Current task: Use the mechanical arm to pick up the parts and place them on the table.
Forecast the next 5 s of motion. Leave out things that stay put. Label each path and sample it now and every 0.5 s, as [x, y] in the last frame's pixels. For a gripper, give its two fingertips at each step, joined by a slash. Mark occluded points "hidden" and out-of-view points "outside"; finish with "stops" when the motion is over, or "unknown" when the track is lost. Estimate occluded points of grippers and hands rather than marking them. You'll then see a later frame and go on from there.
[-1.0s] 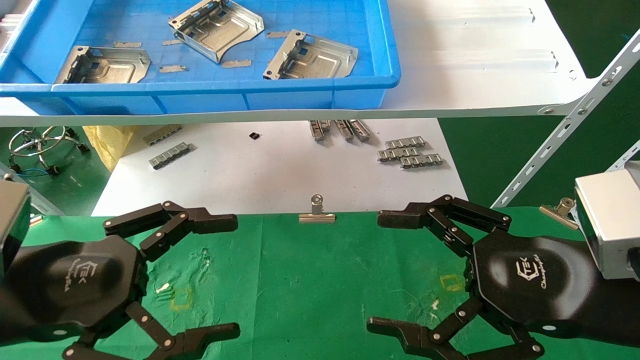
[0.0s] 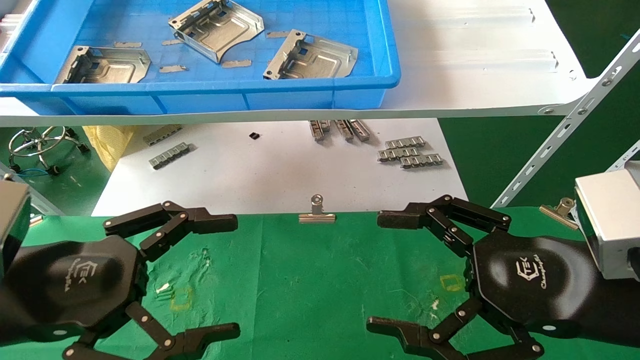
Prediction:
stamped metal bracket: [216, 28] [216, 28] [216, 28] [216, 28] [216, 28] [216, 28] [219, 28] [229, 23] [245, 22] [249, 122] [214, 257]
left gripper: [237, 222]/[240, 330] [238, 220]/[240, 328] [238, 218]/[240, 326] [230, 136]/[233, 209] [222, 54]/[227, 92] [218, 6]/[223, 21] [220, 8]/[222, 18] [221, 7]/[222, 11] [248, 3]/[250, 5] [269, 79]/[271, 85] [240, 221]/[240, 226]
right gripper: [378, 219]/[367, 324] [368, 231]/[359, 305] [358, 243]/[352, 286] [357, 249]/[353, 279] [356, 255]/[354, 272] [355, 259]/[354, 268] [355, 259]/[354, 268] [355, 258]/[354, 268] [357, 251]/[353, 277] [364, 235]/[356, 298] [374, 223]/[363, 318]

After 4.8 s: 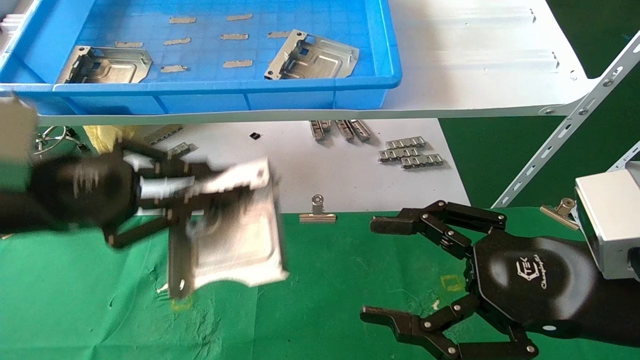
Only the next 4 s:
stamped metal bracket: [226, 228] [195, 301] [173, 302] stops
left gripper: [250, 187]/[251, 192] [224, 273]/[224, 276] [199, 277]/[199, 279] [193, 253]/[192, 272] [201, 209]/[210, 246] [200, 194]/[213, 243] [208, 196]/[219, 257] [218, 201]/[227, 273] [229, 205]/[235, 290]

